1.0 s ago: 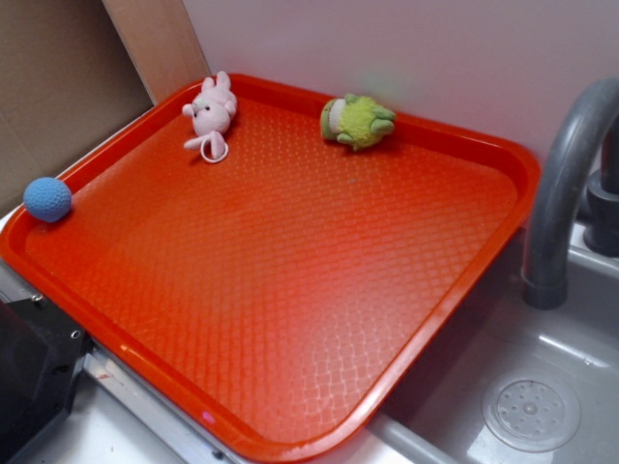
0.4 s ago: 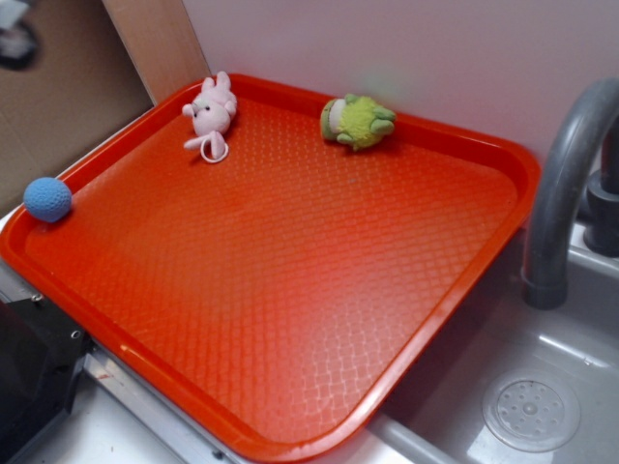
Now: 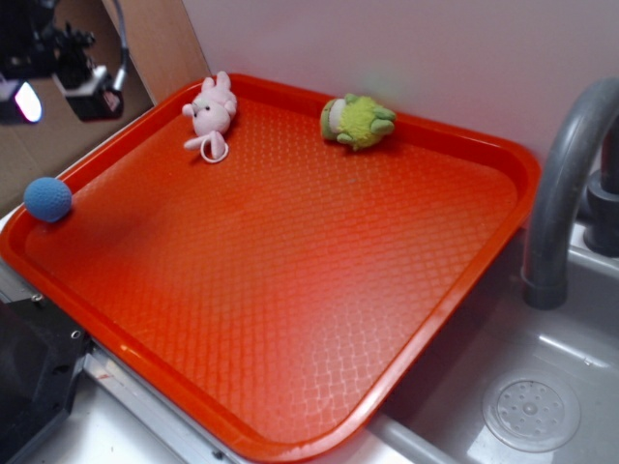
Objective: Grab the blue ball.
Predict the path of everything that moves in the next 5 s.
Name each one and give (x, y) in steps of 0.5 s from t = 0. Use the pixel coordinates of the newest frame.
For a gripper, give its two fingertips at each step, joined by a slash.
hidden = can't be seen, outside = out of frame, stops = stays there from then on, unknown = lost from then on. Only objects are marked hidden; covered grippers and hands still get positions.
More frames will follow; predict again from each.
blue ball: (47, 199) (47, 201) (46, 202) (39, 191) (31, 184) (38, 194) (46, 201) stops
robot's right gripper: (36, 116)/(102, 112) (48, 182)/(111, 182) (49, 181)/(111, 182) (22, 181)/(84, 185) (19, 180)/(71, 185) (29, 179)/(70, 184) (49, 153)/(70, 157) (67, 103)/(82, 107) (64, 99)/(96, 106) outside/(62, 152) outside/(56, 170)

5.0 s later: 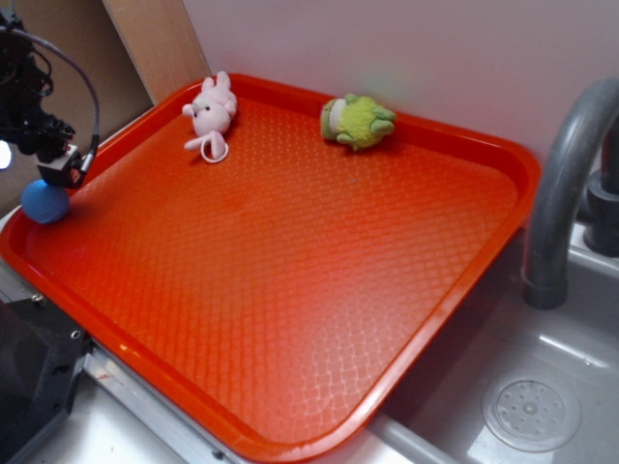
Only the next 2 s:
blue ball: (45, 201) (45, 212) (52, 218) (56, 210) (65, 172)
robot's right gripper: outside/(56, 170) outside/(56, 204) (31, 206)/(73, 216) (38, 207)/(76, 216) (62, 150)/(100, 161)

